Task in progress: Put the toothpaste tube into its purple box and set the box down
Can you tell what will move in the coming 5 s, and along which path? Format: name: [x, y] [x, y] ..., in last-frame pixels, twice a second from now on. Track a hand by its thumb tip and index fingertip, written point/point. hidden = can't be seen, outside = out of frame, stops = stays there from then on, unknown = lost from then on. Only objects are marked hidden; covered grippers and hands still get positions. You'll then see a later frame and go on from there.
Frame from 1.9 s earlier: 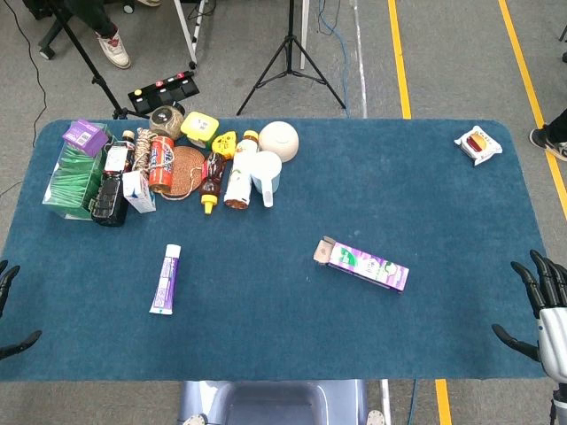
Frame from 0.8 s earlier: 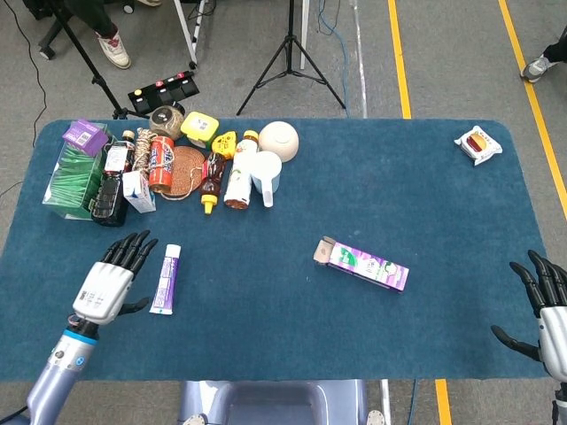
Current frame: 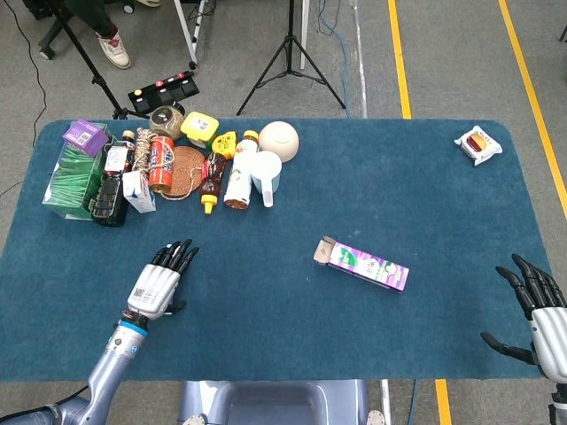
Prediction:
purple and white toothpaste tube: [166, 280] [164, 279] [155, 270] [154, 270] [154, 270] [154, 270] [153, 268] [142, 259] [126, 234] [114, 227] [107, 226]
left robot hand: [186, 303]/[198, 248] [168, 296]/[175, 239] [142, 285]/[145, 225] [151, 286]/[157, 238] [156, 285]/[163, 245] [158, 282]/[163, 251] [156, 276]/[160, 252] [144, 267]/[149, 242] [129, 242]/[136, 217] [117, 236]/[124, 212] [109, 236]/[114, 213]
right robot hand: [481, 334]/[496, 267] [481, 334]/[496, 267] [478, 335]/[493, 269] [478, 336]/[492, 270] [477, 336]/[491, 270] [478, 336]/[493, 269] [478, 336]/[492, 269] [470, 336]/[478, 270] [437, 309]/[442, 243] [376, 309]/[379, 247] [362, 294]/[366, 235]

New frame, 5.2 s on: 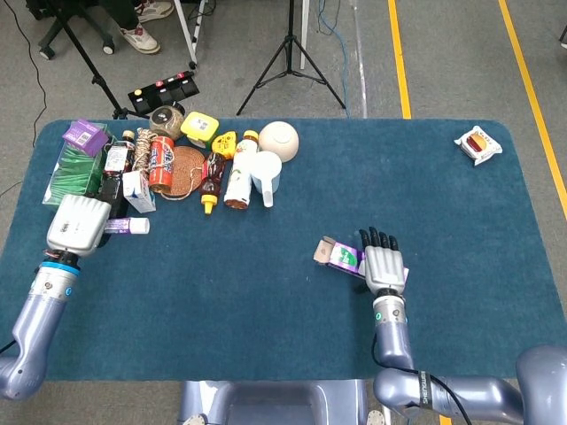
purple and white toothpaste tube: [105, 226] [105, 228] [107, 228] [142, 228] [178, 231] [201, 236] [213, 238] [217, 240] [222, 241] [227, 241] [234, 242]
purple toothpaste box: [363, 265] [363, 265] [362, 253] [333, 251] [308, 254] [303, 256] [293, 261] [291, 259] [289, 259] stops
left robot hand: [106, 236]/[110, 213] [107, 238]/[112, 215] [109, 239]/[114, 217] [144, 237]/[155, 211] [181, 240]/[194, 214] [206, 246]/[219, 219] [218, 247]/[230, 220] [222, 250]/[234, 222] [227, 251]/[238, 223] [231, 250]/[243, 222] [241, 252]/[254, 221]
right robot hand: [356, 288]/[361, 230] [363, 281]/[369, 233] [369, 275]/[373, 239] [344, 274]/[344, 235] [322, 277]/[319, 237] [317, 279]/[314, 238] [308, 283]/[304, 242] [305, 282]/[302, 241] [303, 281]/[300, 240] stops

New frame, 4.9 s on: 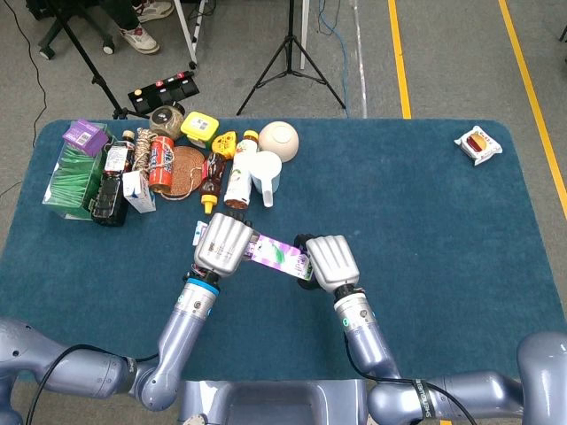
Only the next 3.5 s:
purple and white toothpaste tube: [234, 243] [235, 236] [243, 215] [269, 192] [315, 186] hidden hidden hidden
purple toothpaste box: [285, 258] [286, 253] [296, 237] [315, 215] [332, 203] [329, 223] [331, 251] [334, 267]
left robot hand: [239, 253]/[251, 226] [249, 247]/[267, 201] [224, 222]/[239, 162] [165, 190]/[160, 111] [120, 192]/[108, 106] [113, 202]/[103, 121] [99, 209]/[84, 146] [91, 242]/[78, 175]
right robot hand: [299, 281]/[297, 239] [299, 278]/[299, 236] [303, 263]/[308, 223] [315, 242]/[326, 202] [328, 228]/[341, 188] [336, 246]/[339, 208] [344, 269]/[338, 234] [360, 281]/[342, 227]

